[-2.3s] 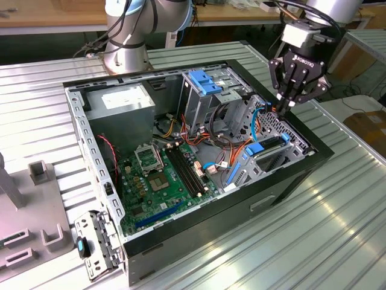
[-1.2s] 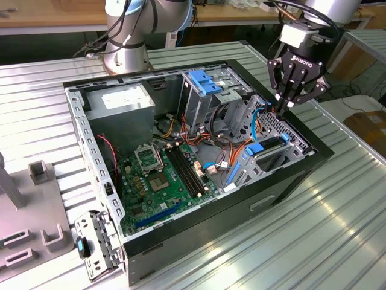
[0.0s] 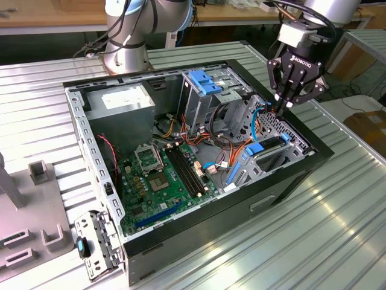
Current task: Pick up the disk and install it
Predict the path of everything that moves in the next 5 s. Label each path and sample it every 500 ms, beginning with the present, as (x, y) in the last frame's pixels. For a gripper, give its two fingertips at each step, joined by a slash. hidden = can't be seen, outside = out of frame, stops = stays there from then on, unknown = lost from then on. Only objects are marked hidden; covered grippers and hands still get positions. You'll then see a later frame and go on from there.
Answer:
multicolored SATA power cable: (268, 115) (269, 116) (268, 117) (268, 120) (268, 123) (268, 125) (267, 126) stops
gripper: (279, 111)/(282, 112) (279, 111)/(282, 113) (280, 114)/(282, 116) (278, 118)/(281, 120) (279, 124)/(281, 126) (278, 128)/(281, 130) (277, 130)/(279, 132) (276, 131)/(278, 133) (274, 130)/(277, 132) (276, 132)/(279, 134) (276, 132)/(278, 134)

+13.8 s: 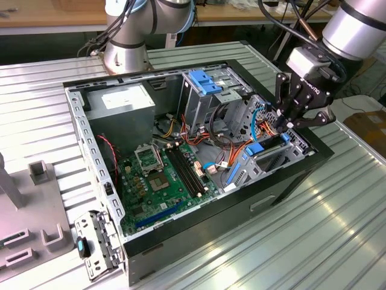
gripper: (279, 126)/(283, 131) (281, 128)/(281, 128) (281, 128)/(281, 128) (281, 128)/(281, 128) (281, 127)/(281, 127) (288, 117)/(288, 117) (293, 110)/(293, 110) (298, 110)/(298, 110) stops

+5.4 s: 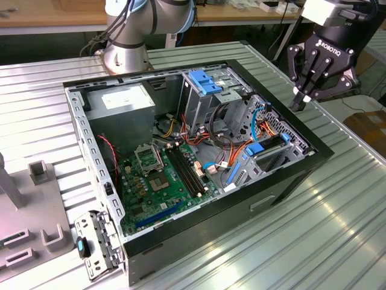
gripper: (297, 108)/(297, 109) (291, 101)/(291, 101) (288, 97)/(288, 98) (285, 100)/(286, 100) (276, 102)/(276, 102) (268, 99)/(274, 104) (264, 99)/(275, 107) (269, 103)/(271, 104) (271, 104)/(271, 105) (271, 105)/(280, 110) (278, 111)/(278, 112)

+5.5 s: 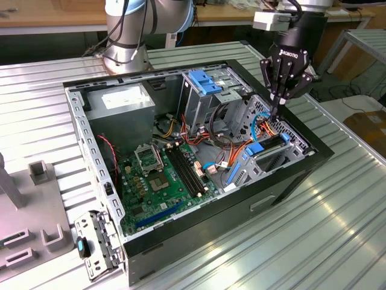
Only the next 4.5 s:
gripper: (278, 113)/(278, 113) (278, 118)/(280, 120) (276, 120)/(282, 122) (277, 122)/(280, 123) (278, 125)/(280, 126) (277, 126)/(279, 127) (273, 127)/(275, 129) (271, 127)/(273, 129) (274, 132)/(276, 133) (273, 131)/(275, 133)

